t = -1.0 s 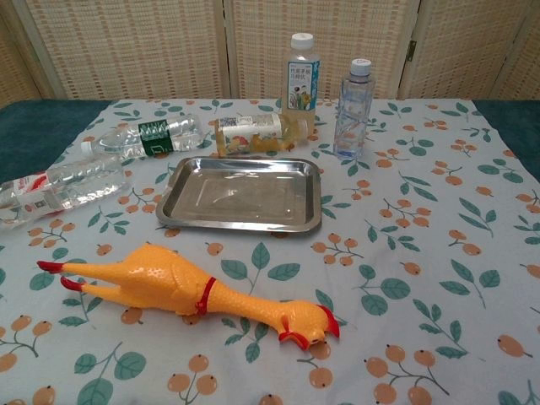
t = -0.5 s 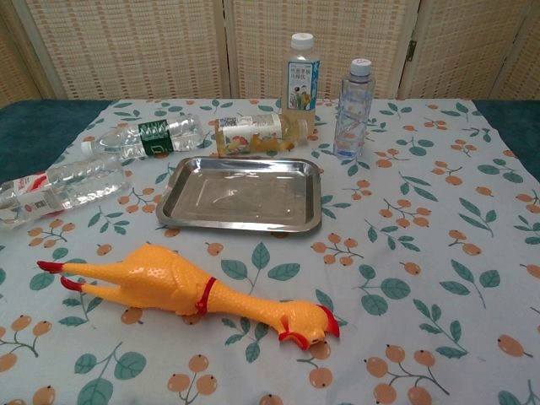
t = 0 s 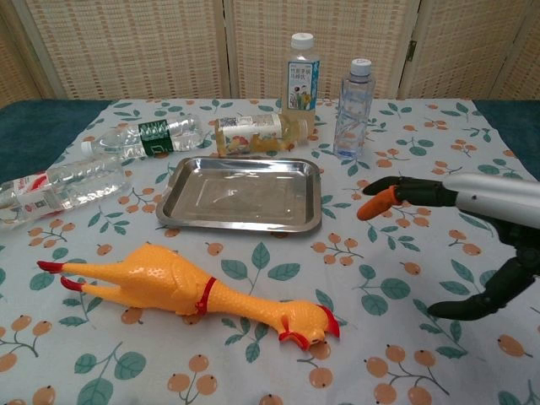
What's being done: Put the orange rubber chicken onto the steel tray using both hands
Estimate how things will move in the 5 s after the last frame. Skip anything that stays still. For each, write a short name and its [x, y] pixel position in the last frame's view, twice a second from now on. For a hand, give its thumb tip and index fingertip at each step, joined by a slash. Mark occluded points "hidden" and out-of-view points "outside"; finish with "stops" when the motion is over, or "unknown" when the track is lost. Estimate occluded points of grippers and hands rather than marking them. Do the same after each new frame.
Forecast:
orange rubber chicken: [190, 293] [190, 293] [190, 293] [190, 281] [191, 250] [164, 225] [152, 197] [146, 178] [146, 175] [148, 185] [152, 185]
left robot hand: outside outside outside outside outside [39, 245]/[83, 145] [93, 218]/[120, 134] [121, 214]/[139, 144] [130, 196]/[127, 154] [131, 213]/[132, 165] [130, 220]/[152, 154]
right robot hand: [429, 311]/[359, 216] [300, 327]/[273, 277] [264, 328]/[248, 286] [257, 309]/[248, 280] [264, 255]/[256, 234] [241, 226]/[235, 206] [227, 203]/[225, 181] [218, 187]/[217, 164] [224, 181]/[224, 156] [229, 182]/[228, 159] [229, 181]/[229, 157]

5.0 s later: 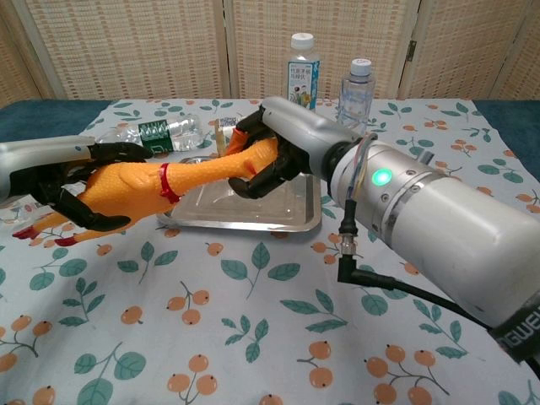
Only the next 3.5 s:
orange rubber chicken: [152, 185] [149, 174] [165, 173] [199, 170] [231, 171] [236, 190] stops
left robot hand: [130, 220]/[152, 154] [129, 190]/[133, 151] [134, 191]/[143, 142] [132, 184]/[155, 119] [98, 161]/[117, 98] [85, 168]/[107, 107] [42, 172]/[73, 105] outside
right robot hand: [229, 181]/[229, 157] [230, 179]/[230, 155] [242, 174]/[241, 151] [267, 167]/[265, 147] [291, 175]/[288, 151] [303, 196]/[299, 143] [342, 177]/[330, 90] outside

